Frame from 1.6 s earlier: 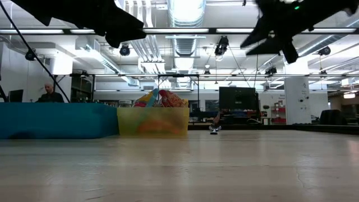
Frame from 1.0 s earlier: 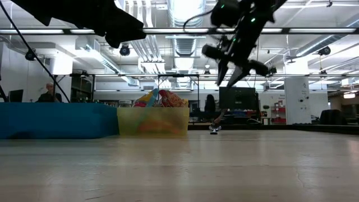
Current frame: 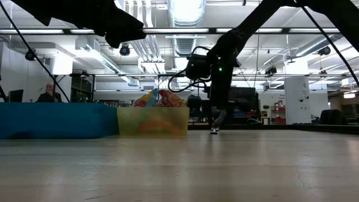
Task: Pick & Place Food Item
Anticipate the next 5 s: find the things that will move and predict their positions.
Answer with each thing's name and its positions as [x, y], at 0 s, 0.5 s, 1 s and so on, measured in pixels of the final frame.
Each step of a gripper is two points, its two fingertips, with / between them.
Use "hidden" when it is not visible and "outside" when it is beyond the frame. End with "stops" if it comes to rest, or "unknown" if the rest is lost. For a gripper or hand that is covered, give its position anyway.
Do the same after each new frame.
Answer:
metal spoon with thin blue handle: [215, 130] [215, 130] [215, 130] [215, 130] [216, 130] [216, 128] [217, 116] [209, 84] [201, 55] [184, 65] [173, 103]
robot's right gripper: [211, 128]/[219, 128] [212, 127]/[219, 127] [211, 131]/[219, 131] [214, 131]/[216, 131] [215, 131]/[215, 131] [215, 132]/[216, 132] [214, 121]/[215, 121] [208, 90]/[209, 90] [194, 55]/[194, 55] [168, 56]/[169, 57] [156, 100]/[156, 100]

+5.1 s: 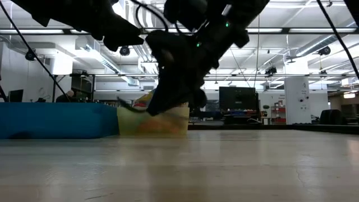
metal spoon with thin blue handle: [171, 111] [171, 122] [172, 133] [171, 136] stops
robot's left gripper: [143, 42]/[140, 34] [142, 44]/[139, 36] [142, 44]/[139, 36] [143, 44]/[139, 36] [143, 44]/[139, 36] [142, 44]/[139, 36] [142, 46]/[138, 38] [141, 46]/[138, 39] [141, 46]/[138, 39] [141, 46]/[138, 39] [138, 56]/[134, 48]
robot's right gripper: [153, 108]/[153, 109] [154, 132]/[155, 132] [154, 132]/[155, 132] [152, 130]/[156, 133] [150, 129]/[157, 133] [151, 94]/[157, 100] [199, 23]/[199, 32] [248, 17]/[245, 26] [250, 12]/[246, 22] [249, 16]/[245, 25] [249, 16]/[245, 25]

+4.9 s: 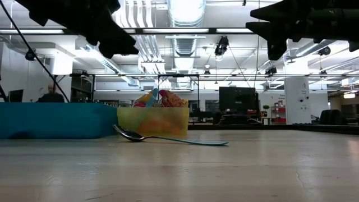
metal spoon with thin blue handle: [169, 138] [169, 138] [169, 138] [169, 138] [169, 138] [166, 137] [157, 116] [115, 83] [73, 79] hidden hidden
robot's left gripper: [138, 52]/[135, 43] [151, 70]/[147, 63] [157, 114]/[150, 110] [154, 138]/[146, 139] [151, 140]/[147, 142] [151, 140]/[151, 140] [152, 119]/[152, 119] [117, 79]/[118, 79] [64, 91]/[64, 91] [52, 120]/[52, 121] [51, 126]/[52, 128]

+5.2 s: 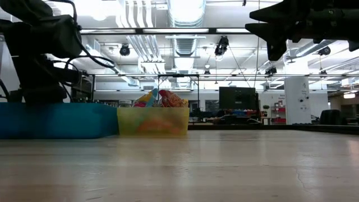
robot's left gripper: [52, 123]/[54, 127] [55, 118]/[58, 121] [93, 82]/[96, 80] [147, 25]/[145, 18] [144, 18]/[139, 9] stops
robot's right gripper: [249, 17]/[245, 26] [249, 17]/[245, 26] [249, 17]/[245, 26] [249, 17]/[245, 26] [249, 17]/[245, 27] [249, 18]/[245, 27] [249, 18]/[245, 27] [249, 18]/[245, 27] [247, 15]/[243, 24] outside/[243, 10] outside/[288, 7]

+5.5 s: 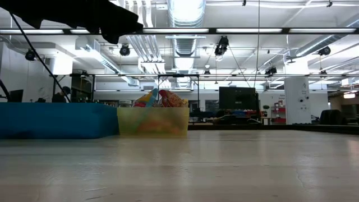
metal fork with thick light blue handle: hidden hidden hidden hidden hidden hidden [319, 154] [245, 145] [203, 139] stops
robot's left gripper: [142, 26]/[137, 19] [137, 44]/[131, 38] [135, 50]/[128, 45] stops
robot's right gripper: outside outside outside outside outside outside outside [243, 135]/[243, 135] [201, 120]/[201, 120] [198, 89]/[198, 89] [214, 16]/[214, 17]

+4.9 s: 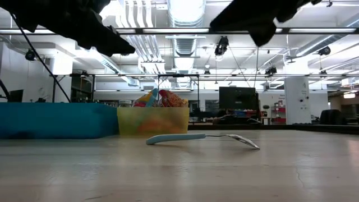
robot's left gripper: [134, 51]/[128, 46] [133, 53]/[126, 49] [131, 57]/[124, 53] [130, 59]/[123, 56] [130, 59]/[123, 56] [131, 58]/[125, 53] [138, 55]/[132, 48] [171, 78]/[167, 74] [197, 92]/[195, 88] [202, 96]/[199, 93] [201, 135]/[198, 138]
robot's right gripper: [211, 33]/[211, 33] outside outside outside outside outside outside outside outside outside outside

